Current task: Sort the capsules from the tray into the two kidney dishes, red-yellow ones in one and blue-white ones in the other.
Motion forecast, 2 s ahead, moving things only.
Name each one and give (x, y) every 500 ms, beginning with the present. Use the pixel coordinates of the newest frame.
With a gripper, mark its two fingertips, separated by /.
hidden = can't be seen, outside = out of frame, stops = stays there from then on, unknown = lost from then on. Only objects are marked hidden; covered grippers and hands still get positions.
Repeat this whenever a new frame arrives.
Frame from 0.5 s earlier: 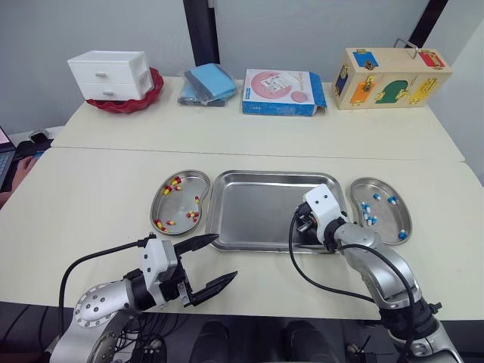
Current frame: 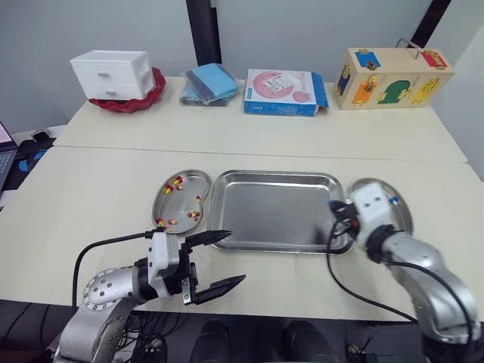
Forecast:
blue-white capsule: (330, 203) hidden hidden (399, 226) (400, 227)
left gripper: (233, 232)/(247, 275) (248, 228)/(260, 276) (213, 223)/(233, 257) (161, 228)/(189, 250) (115, 241)/(149, 257)
right gripper: (329, 205)/(333, 201) (378, 214)/(382, 210) (371, 223)/(390, 206) (383, 239)/(408, 213) (408, 256)/(427, 227)

